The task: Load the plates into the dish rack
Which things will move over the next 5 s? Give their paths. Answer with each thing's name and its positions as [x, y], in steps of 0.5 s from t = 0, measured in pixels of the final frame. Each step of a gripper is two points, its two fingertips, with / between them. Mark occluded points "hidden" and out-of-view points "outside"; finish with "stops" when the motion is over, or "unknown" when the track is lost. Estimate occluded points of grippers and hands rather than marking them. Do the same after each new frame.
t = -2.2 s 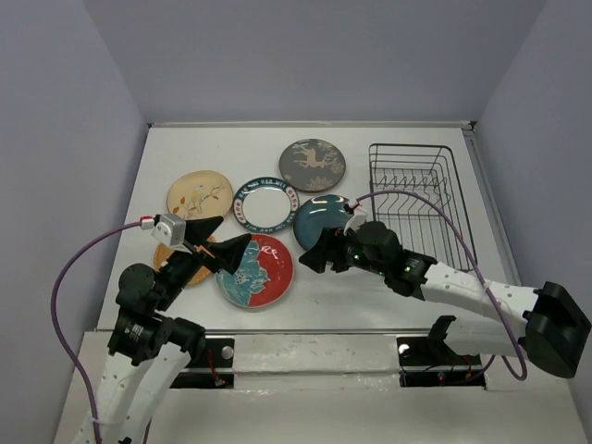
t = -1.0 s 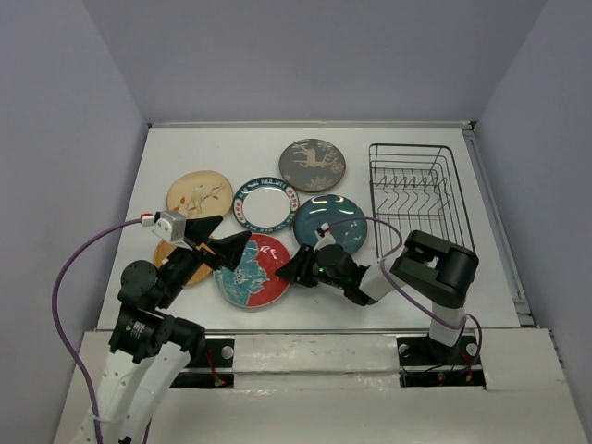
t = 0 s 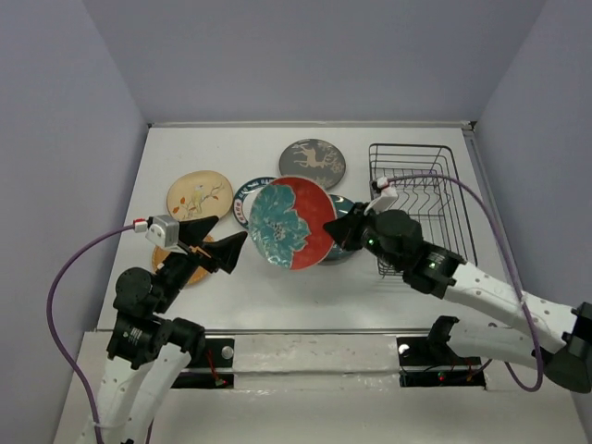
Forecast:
red and teal floral plate: [292, 223] [459, 121] [455, 142] [454, 156] [455, 161] [458, 166] [450, 176] [445, 181] stops
robot's left gripper: [218, 216]/[245, 230] [219, 222]/[245, 242] [218, 230]/[242, 253] [218, 231]/[242, 252] [218, 231]/[242, 252] [218, 231]/[242, 252] [218, 231]/[242, 252] [219, 230]/[243, 250] [188, 223]/[218, 222] [165, 221]/[197, 212] [169, 216]/[202, 209]
robot's right gripper: [327, 220]/[327, 220] [476, 134]/[477, 134] [489, 140]/[490, 140] [477, 160]/[478, 160] [481, 159]/[481, 159] [485, 160]/[486, 160] [473, 175]/[475, 175] [467, 152]/[492, 158] [316, 184]/[332, 184] [220, 251]/[231, 252] [209, 254]/[212, 255]

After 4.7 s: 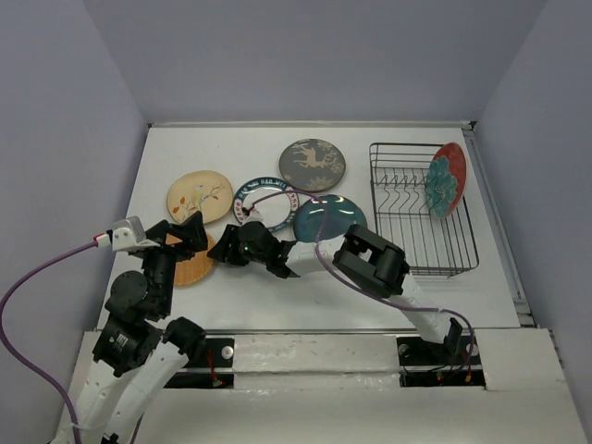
orange woven plate: [185, 258] [185, 260] [233, 258] [431, 153] hidden [435, 185] stops
robot's left gripper: [166, 219]/[199, 210] [169, 216]/[201, 209] [165, 217]/[197, 209] [166, 219]/[197, 215] [167, 221]/[198, 219] [168, 221]/[199, 220] [190, 217]/[221, 214] [238, 224]/[262, 216] [233, 236]/[246, 224] [241, 228]/[247, 223] [242, 220]/[243, 219]
robot's right gripper: [209, 253]/[219, 254] [209, 256]/[210, 256] [257, 248]/[258, 248] [442, 157]/[443, 158] [462, 165]/[463, 165] [447, 170]/[448, 170] [426, 165]/[455, 171] [360, 199]/[383, 200] [344, 222]/[363, 219] [338, 226]/[356, 223] [334, 229]/[351, 226]

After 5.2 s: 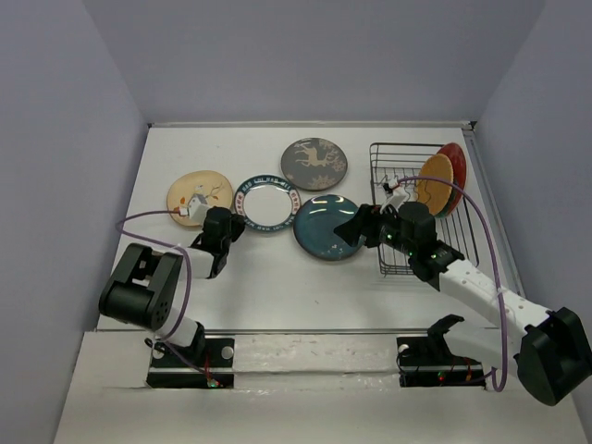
white plate with green lettered rim: [267, 203] [251, 206] [261, 214] [286, 228] [313, 211] [375, 161] hidden hidden [426, 182] stops
robot's left gripper: [241, 216]/[241, 216] [221, 221]/[221, 221] [229, 222]/[229, 222] [249, 226]/[249, 226] [234, 207]/[256, 209] [229, 213]/[255, 218] [229, 216]/[255, 221] [242, 222]/[267, 224] [273, 235]/[297, 233] [287, 231]/[308, 228] [303, 218]/[303, 218]
robot's right gripper: [333, 230]/[350, 227] [318, 237]/[335, 235] [297, 217]/[315, 214] [305, 216]/[322, 211] [333, 205]/[333, 205] [447, 162]/[447, 162] [460, 164]/[460, 164] [430, 177]/[451, 181] [406, 171]/[434, 178] [381, 202]/[400, 204] [370, 210]/[388, 211]

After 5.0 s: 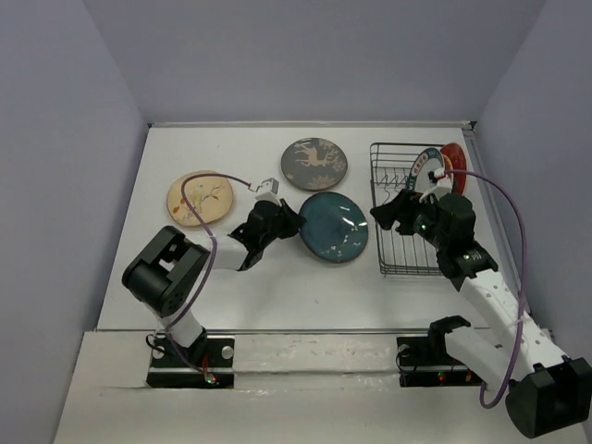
dark teal plate: [333, 228] [296, 242] [293, 244] [302, 233] [351, 178] [418, 157] hidden [411, 179] stops
robot's left gripper: [302, 218]/[303, 218] [263, 234]/[263, 234] [260, 235]/[260, 235] [253, 226]/[269, 223] [236, 212]/[261, 216] [236, 219]/[262, 225] [237, 220]/[263, 227] [239, 223]/[266, 226] [246, 223]/[271, 218] [272, 190]/[292, 180] [283, 171]/[294, 163]
robot's right gripper: [370, 210]/[388, 211] [338, 228]/[356, 225] [317, 239]/[331, 236] [319, 232]/[319, 232] [388, 166]/[389, 166] [444, 151]/[445, 151] [434, 162]/[435, 162] [413, 177]/[437, 179] [421, 157]/[456, 167] [400, 179]/[431, 183] [393, 179]/[423, 179]

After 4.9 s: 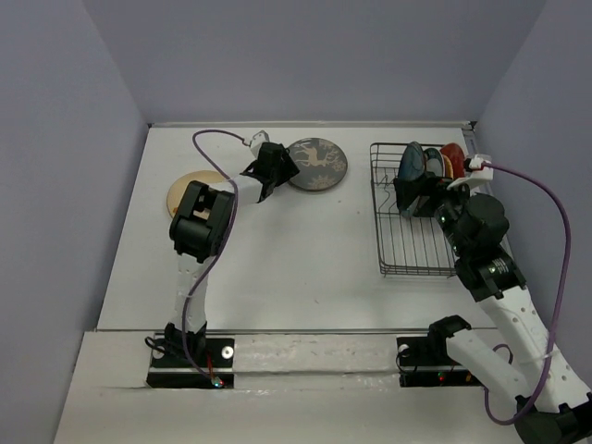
grey reindeer plate: [314, 165] [317, 160] [297, 209] [288, 198] [294, 213] [341, 181] hidden hidden hidden [405, 179] [405, 179]
robot's left gripper: [281, 175]/[296, 166] [289, 159]/[289, 159] [268, 203]/[268, 203] [249, 198]/[249, 198] [254, 208]/[254, 208] [241, 203]/[259, 201] [227, 219]/[253, 223] [231, 222]/[257, 229] [231, 222]/[257, 228] [238, 223]/[264, 223] [235, 212]/[256, 199]
robot's right gripper: [396, 178]/[425, 179] [384, 183]/[412, 182] [358, 193]/[380, 189] [319, 212]/[340, 207] [311, 205]/[316, 204] [350, 185]/[350, 185] [415, 142]/[416, 142] [417, 144]/[418, 144] [410, 167]/[411, 167] [396, 172]/[423, 177] [388, 153]/[420, 158]

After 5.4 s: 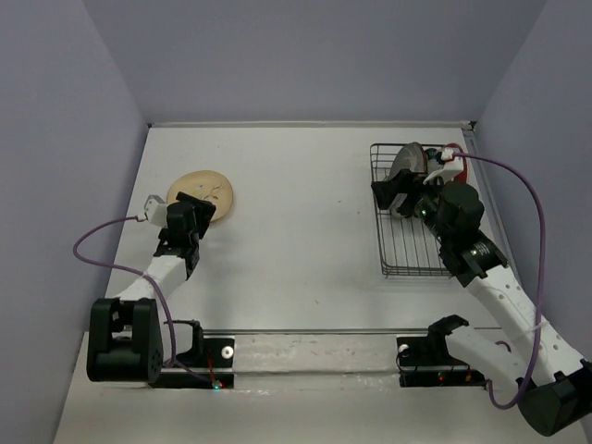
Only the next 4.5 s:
beige bird plate: [200, 198] [201, 196] [214, 196] [239, 207] [267, 228] [285, 221] [367, 167] hidden hidden [394, 184]
robot's left gripper: [196, 226]/[209, 202] [176, 230]/[183, 208] [188, 207]/[188, 207] [212, 222]/[212, 222] [235, 237]/[235, 237] [237, 231]/[248, 223] [230, 208]/[255, 215] [231, 218]/[258, 227] [228, 218]/[255, 226] [225, 217]/[253, 225]
robot's right gripper: [372, 182]/[399, 182] [359, 189]/[384, 187] [354, 191]/[377, 189] [312, 207]/[332, 203] [286, 217]/[305, 216] [296, 211]/[296, 210] [395, 143]/[397, 143] [414, 141]/[416, 141] [400, 167]/[402, 167] [386, 163]/[419, 163]

